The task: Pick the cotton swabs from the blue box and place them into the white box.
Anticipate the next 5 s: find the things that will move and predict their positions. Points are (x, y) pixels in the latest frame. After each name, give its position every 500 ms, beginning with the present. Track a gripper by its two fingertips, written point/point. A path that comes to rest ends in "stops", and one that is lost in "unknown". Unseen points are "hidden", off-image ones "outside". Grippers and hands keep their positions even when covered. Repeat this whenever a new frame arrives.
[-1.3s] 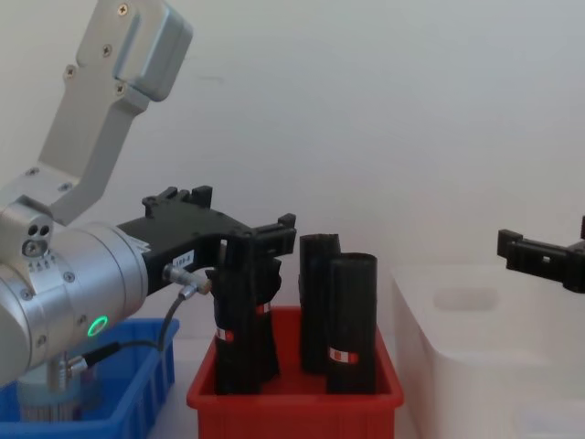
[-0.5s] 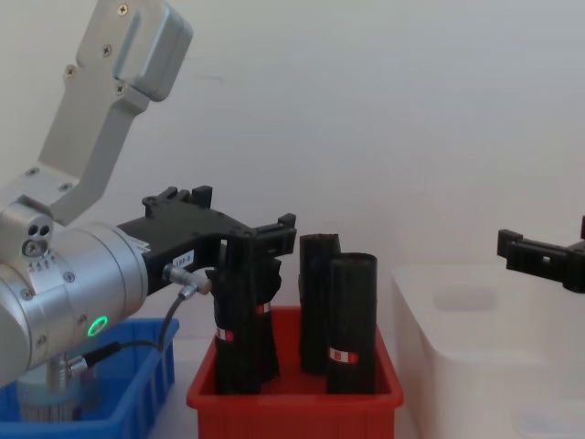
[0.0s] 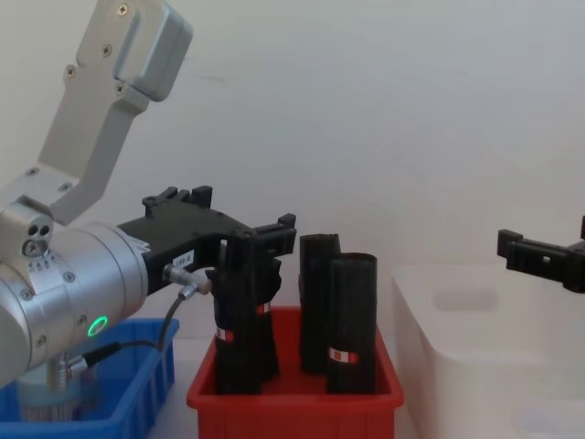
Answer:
black garbage bag roll: (352, 330) (352, 330) (352, 330) (352, 330) (352, 330) (345, 329) (331, 329) (324, 330) (322, 302) (320, 274) (343, 211)
right gripper: (505, 242)/(583, 227) (479, 247)/(553, 227) (453, 251)/(521, 227) (420, 257)/(480, 230) (360, 270)/(405, 244) (309, 284)/(344, 256) (282, 298)/(309, 269) (284, 304)/(303, 281) (286, 268)/(305, 248) (288, 232)/(307, 214) (316, 168)/(336, 154)

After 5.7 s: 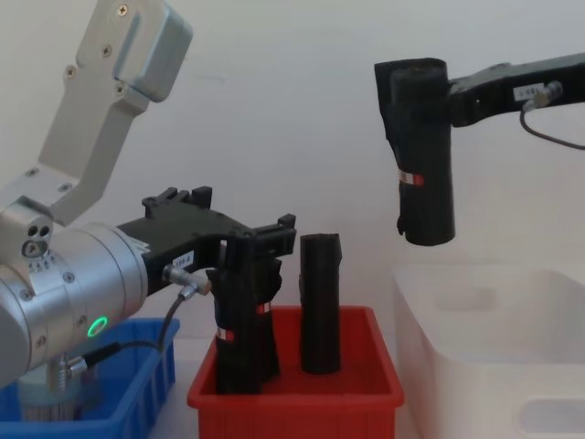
black garbage bag roll: (420, 152) (475, 255) (520, 328) (541, 338) stops
left gripper: (204, 195)/(288, 223) (204, 195)/(288, 223) (204, 195)/(288, 223) (203, 193)/(287, 221) (198, 181)/(280, 212) (144, 177)/(215, 217) (87, 209)/(148, 252) (66, 256)/(121, 298) (50, 290)/(105, 329) (36, 309)/(92, 348) (35, 326)/(93, 363)
right gripper: (397, 112)/(419, 101) (443, 160)/(478, 143) (478, 201)/(527, 180) (489, 224)/(550, 201) (493, 230)/(555, 207) stops

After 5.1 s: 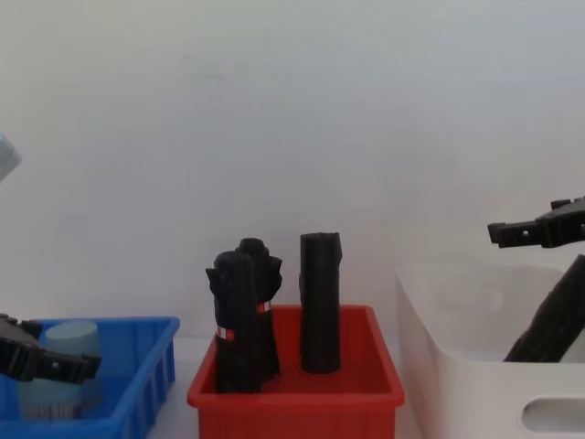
cotton swab jar with blue lid: (50, 408) (50, 408) (50, 408) (50, 408) (50, 408) (50, 408) (49, 407) (57, 384) (80, 301) (114, 173) (180, 45)
left gripper: (35, 329)/(93, 366) (29, 346)/(89, 380) (27, 356)/(89, 388) (26, 361)/(90, 393) (27, 364)/(89, 394) (30, 367)/(86, 394) (32, 368)/(82, 392) (39, 345)/(90, 368) (58, 258)/(110, 278) (84, 130)/(138, 146) (131, 5)/(182, 16)
right gripper: (495, 232)/(557, 209) (495, 232)/(557, 209) (495, 232)/(557, 209) (495, 232)/(557, 209) (495, 232)/(557, 209) (495, 232)/(557, 209) (495, 232)/(557, 209) (495, 232)/(557, 209) (491, 227)/(553, 202) (468, 203)/(526, 170) (419, 181)/(470, 140)

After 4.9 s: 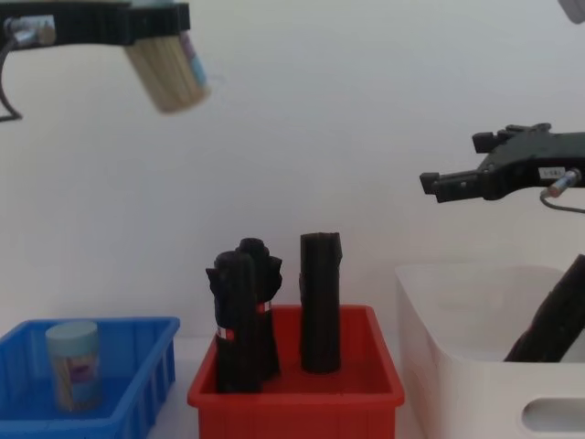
cotton swab jar with blue lid: (163, 56) (248, 0) (282, 0) (318, 0) (335, 6) (350, 34) (347, 56) (339, 57) (333, 70) (327, 87) (326, 96)
left gripper: (131, 5)/(182, 16) outside outside outside outside (320, 3)/(369, 1) (334, 13)/(382, 6) (328, 16)/(375, 9) (322, 31)/(369, 28) (316, 49)/(363, 50) (315, 59)/(361, 62)
right gripper: (428, 183)/(480, 143) (383, 172)/(431, 127) (331, 157)/(378, 115) (295, 156)/(338, 117) (291, 153)/(335, 114) (287, 139)/(331, 101) (290, 145)/(334, 105) (302, 165)/(344, 125) (312, 165)/(352, 126) (322, 160)/(361, 123) (325, 154)/(363, 120)

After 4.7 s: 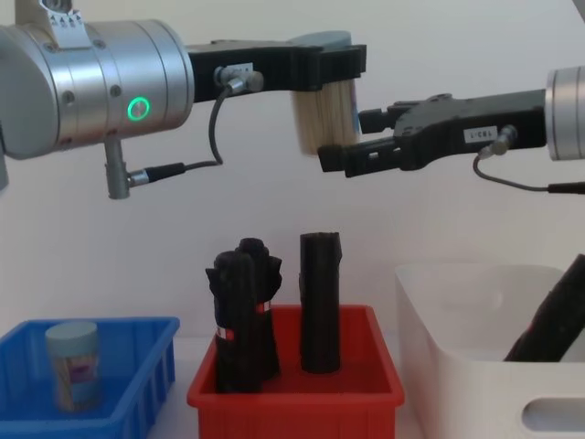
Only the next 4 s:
cotton swab jar with blue lid: (324, 94) (327, 98) (330, 102) (330, 101) (331, 100) (350, 105) (398, 118) (472, 144) (546, 318)
left gripper: (314, 57)/(360, 59) (315, 61)/(361, 64) (317, 66)/(363, 69) (314, 67)/(364, 71) (306, 66)/(368, 72) (289, 63)/(374, 73) stops
right gripper: (326, 158)/(365, 122) (324, 152)/(363, 119) (321, 145)/(361, 116) (321, 141)/(359, 116) (322, 139)/(358, 116) (342, 145)/(378, 121) (390, 157)/(427, 132) (462, 181)/(503, 157) (534, 224)/(565, 201)

